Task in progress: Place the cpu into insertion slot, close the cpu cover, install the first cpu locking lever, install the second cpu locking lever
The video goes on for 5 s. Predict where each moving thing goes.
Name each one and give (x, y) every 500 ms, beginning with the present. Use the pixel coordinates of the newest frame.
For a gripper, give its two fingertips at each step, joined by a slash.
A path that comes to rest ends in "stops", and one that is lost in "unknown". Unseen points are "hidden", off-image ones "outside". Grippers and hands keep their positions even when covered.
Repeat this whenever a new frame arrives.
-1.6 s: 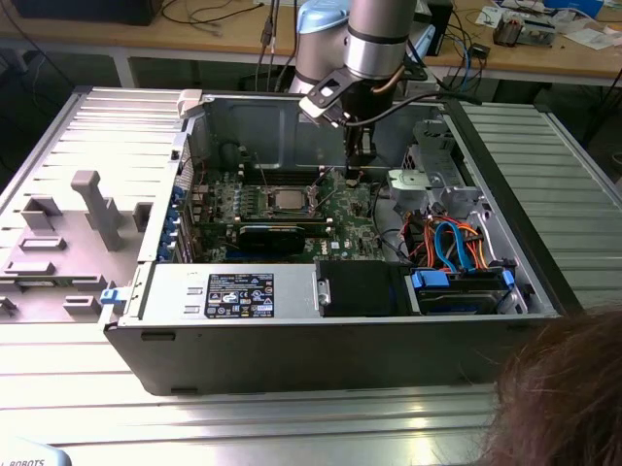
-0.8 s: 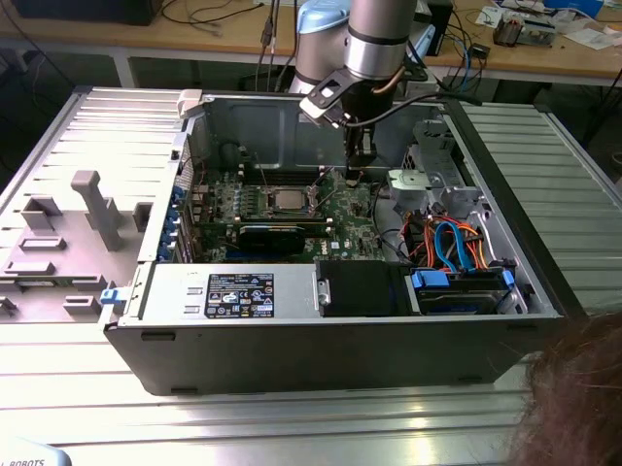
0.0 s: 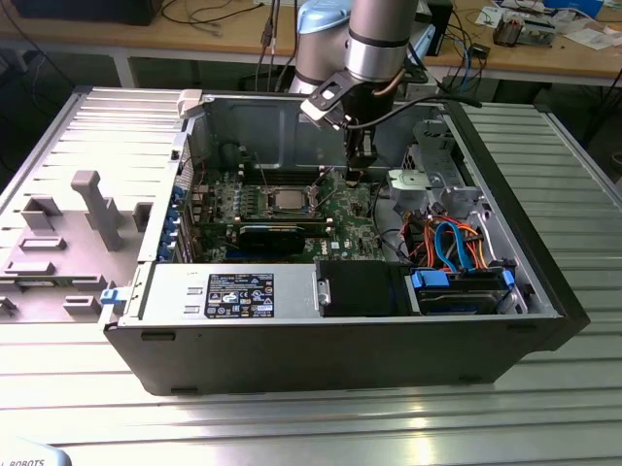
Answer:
metal CPU cover: (324, 188) (321, 188) (319, 187) (316, 186) (314, 185) (311, 184) (296, 194) (291, 198) stops
gripper: (350, 190)/(350, 190) (350, 192)/(350, 191) (347, 192)/(347, 192) (341, 192)/(341, 192) (329, 192)/(329, 192) (324, 192)/(324, 191) (320, 192)/(320, 191) (315, 192)/(315, 192) (308, 194)/(308, 194) (300, 198)/(300, 197) (292, 200)/(292, 200)

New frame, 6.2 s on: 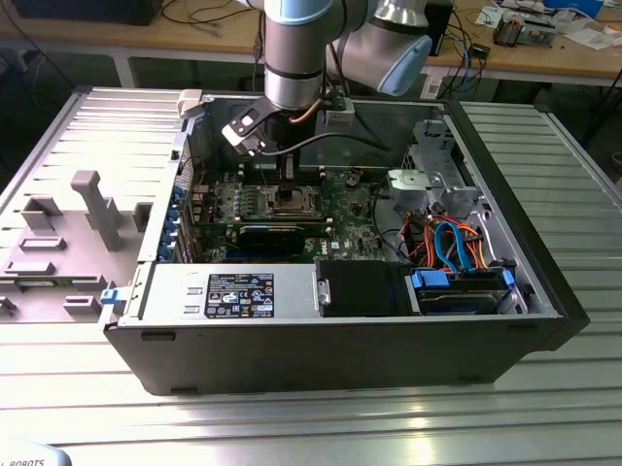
gripper: (284, 206)/(284, 206) (280, 209)/(280, 208) (278, 210)/(278, 210) (283, 210)/(283, 210) (287, 207)/(287, 207) (290, 203)/(290, 203) (291, 199)/(291, 199) (292, 195)/(292, 195) (292, 191)/(292, 191) stops

